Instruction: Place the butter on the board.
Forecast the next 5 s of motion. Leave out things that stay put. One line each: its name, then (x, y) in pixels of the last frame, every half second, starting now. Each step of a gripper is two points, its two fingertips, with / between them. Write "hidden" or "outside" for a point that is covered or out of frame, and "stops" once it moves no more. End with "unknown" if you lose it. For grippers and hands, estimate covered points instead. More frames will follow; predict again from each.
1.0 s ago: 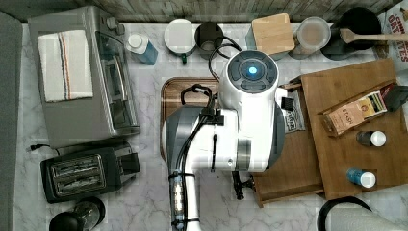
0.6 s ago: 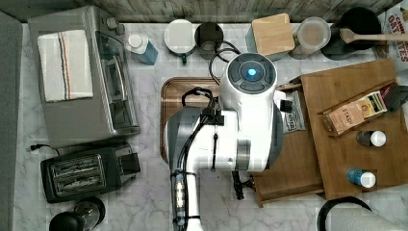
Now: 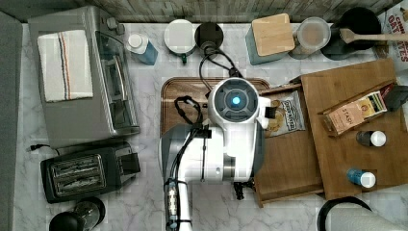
gripper: (224, 119)/(220, 114) (199, 135)/(195, 131) (187, 138)/(184, 134) (185, 132)/(182, 128) (185, 136)/(182, 132) (184, 149)/(179, 140) (189, 153)/(175, 132) stops

